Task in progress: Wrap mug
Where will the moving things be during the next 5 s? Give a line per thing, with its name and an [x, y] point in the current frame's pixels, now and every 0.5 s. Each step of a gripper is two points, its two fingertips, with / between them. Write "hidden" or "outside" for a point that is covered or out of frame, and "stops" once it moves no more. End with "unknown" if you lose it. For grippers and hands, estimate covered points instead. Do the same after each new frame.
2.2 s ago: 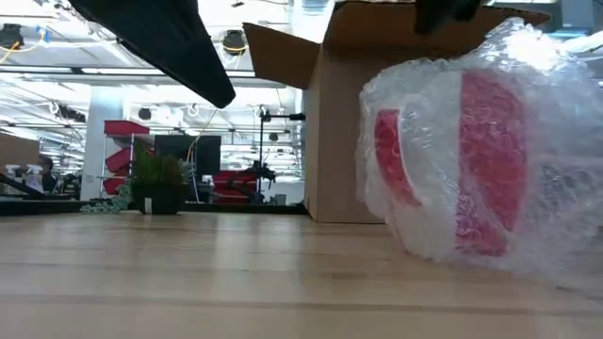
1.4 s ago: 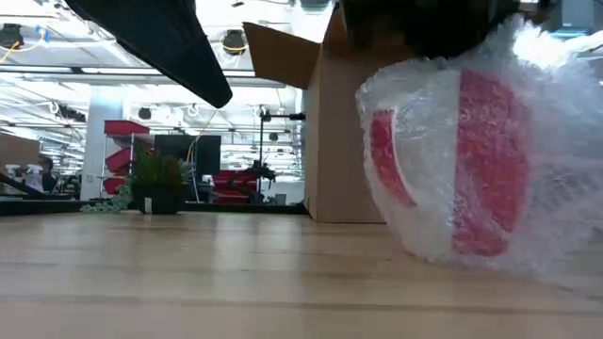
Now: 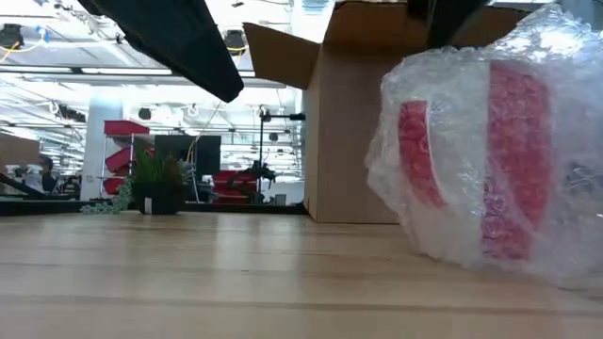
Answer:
bubble-wrapped red mug: [495, 156] [489, 157] [485, 157] [482, 154] [474, 159] [465, 157] [461, 155] [456, 152] [452, 151] hidden hidden
left gripper: [228, 101]/[242, 89] [229, 100]/[243, 88] [229, 100]/[244, 87] [229, 99]/[243, 87] [233, 100]/[248, 86] [234, 99]/[249, 86] [235, 99]/[250, 86] [236, 100]/[252, 86] [221, 97]/[237, 84] [145, 86]/[156, 77] [139, 56]/[149, 48]
right gripper: [424, 33]/[437, 53] [463, 75]/[481, 84] [487, 92]/[508, 93] [464, 45]/[482, 49] [482, 101]/[505, 102] [453, 66]/[472, 72] [454, 91]/[479, 103] [456, 116]/[486, 134] [457, 137]/[492, 158] outside outside

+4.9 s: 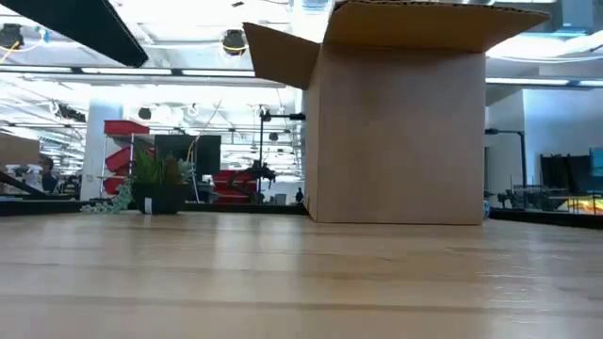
brown cardboard box: [396, 121] [396, 121] [390, 117] [387, 112] [386, 106] [386, 106] [386, 106] [386, 106] [386, 105] [384, 101] [382, 97]
left gripper: [137, 67]/[147, 58] [151, 14]/[159, 5] [176, 28]/[186, 18] outside outside [177, 30]/[186, 23] [188, 82]/[176, 76] [176, 108]/[166, 95] [149, 132]/[185, 113] outside outside
right gripper: outside outside outside outside outside outside outside [532, 49]/[540, 47] [531, 89]/[539, 89] outside outside

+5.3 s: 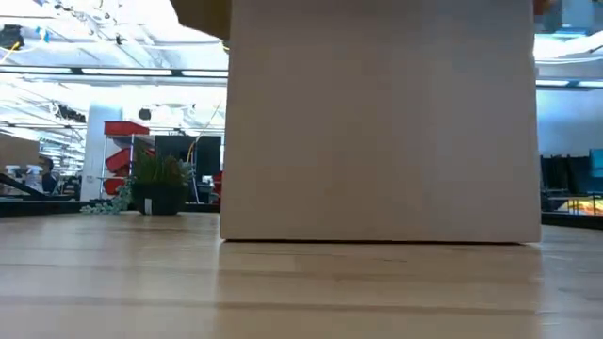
brown cardboard box: [381, 94] [381, 92] [382, 91] [390, 84] [402, 77] [410, 78] [410, 85] [411, 86] [413, 87] [411, 91] [397, 92]

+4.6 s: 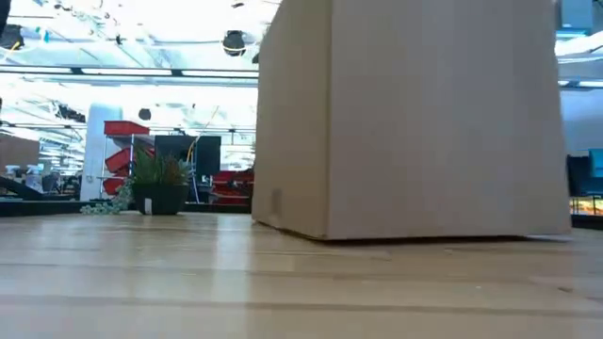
brown cardboard box: [410, 92] [394, 92] [341, 98] [347, 96] [332, 91] [323, 88] [320, 86] [313, 82] [312, 81] [304, 58] [294, 28]

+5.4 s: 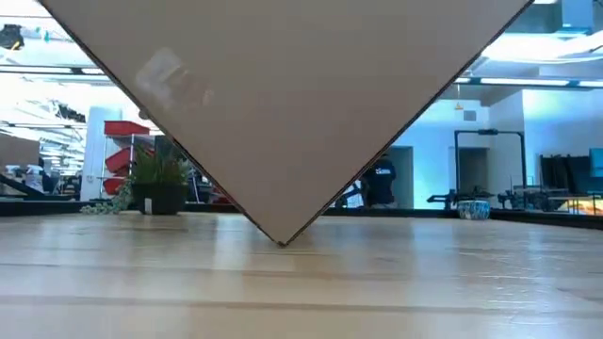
brown cardboard box: [285, 5] [300, 8] [209, 33] [183, 47] [157, 62] [135, 73] [124, 72] [145, 75] [217, 87] [233, 90] [233, 90]

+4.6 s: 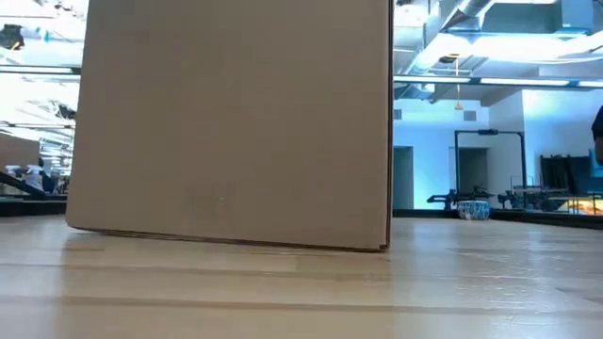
brown cardboard box: [233, 90] [233, 90] [260, 86] [286, 82] [302, 79] [299, 78] stops

